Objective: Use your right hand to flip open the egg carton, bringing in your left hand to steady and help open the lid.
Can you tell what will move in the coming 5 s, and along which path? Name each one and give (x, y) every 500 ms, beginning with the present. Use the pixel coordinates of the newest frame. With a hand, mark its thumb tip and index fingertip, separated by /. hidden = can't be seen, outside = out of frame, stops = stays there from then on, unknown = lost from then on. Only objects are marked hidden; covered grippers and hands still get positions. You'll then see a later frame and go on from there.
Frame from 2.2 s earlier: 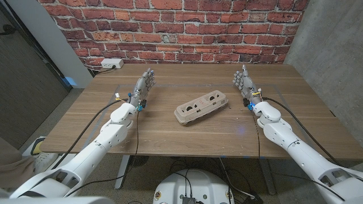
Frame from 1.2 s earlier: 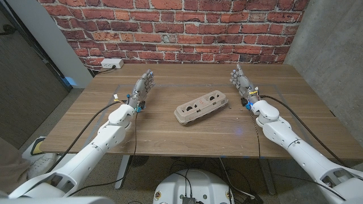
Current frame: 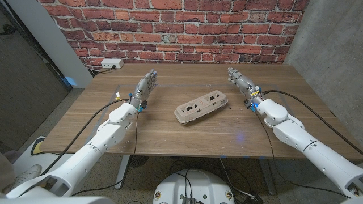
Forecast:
right robot hand: (229, 69)/(230, 69) (225, 73)/(229, 68) (223, 78)/(228, 69) (220, 86)/(226, 71) (217, 95)/(222, 73) (215, 104)/(217, 78) (213, 111)/(213, 83) (213, 114)/(212, 89) (214, 116)/(210, 94) (214, 117)/(208, 97) (214, 117)/(206, 99)

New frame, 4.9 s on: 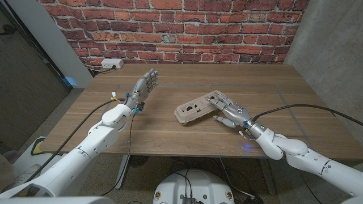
right robot hand: (214, 117)/(206, 99) (212, 117)/(205, 100) (211, 117)/(203, 101) (210, 117)/(202, 101) (209, 116)/(202, 102) (209, 117)/(201, 102) (208, 119)/(200, 103) (207, 117)/(199, 102) stops

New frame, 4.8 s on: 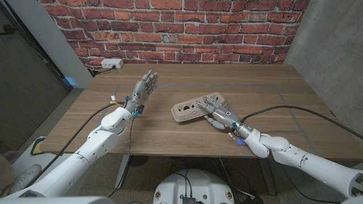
cardboard egg carton: (198, 108) (198, 107) (200, 106) (203, 103) (206, 101) (208, 96) (208, 88) (207, 81) (202, 87) stops
left robot hand: (151, 70)/(156, 74) (151, 71)/(156, 74) (150, 71)/(156, 74) (150, 71)/(156, 74) (150, 71)/(156, 74) (152, 71)/(158, 74) (158, 70)/(164, 73) (166, 69)/(172, 72) (177, 67)/(180, 71) (180, 67)/(184, 71) (179, 70)/(181, 74)
right robot hand: (205, 117)/(196, 102) (205, 115)/(197, 101) (206, 111)/(198, 97) (209, 105)/(201, 91) (212, 99)/(203, 85) (214, 93)/(206, 78) (214, 85)/(208, 70) (213, 78)/(209, 62) (209, 75)/(206, 61) (205, 75)/(204, 61) (206, 75)/(203, 61)

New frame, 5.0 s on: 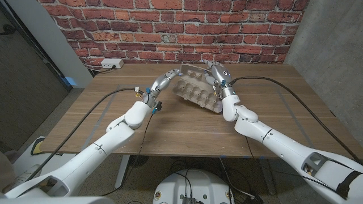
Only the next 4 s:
left robot hand: (179, 70)/(181, 74) (182, 77)/(184, 80) (184, 81)/(186, 83) (186, 86)/(187, 85) (188, 92)/(189, 90) (188, 94)/(190, 92) (184, 92)/(187, 90) (179, 90)/(182, 89) (175, 90)/(178, 88)
right robot hand: (206, 75)/(203, 61) (207, 73)/(204, 59) (208, 73)/(207, 61) (209, 74)/(209, 64) (210, 74)/(209, 65) (211, 76)/(210, 68) (210, 79)/(211, 73) (208, 82)/(211, 76) (207, 83)/(210, 77)

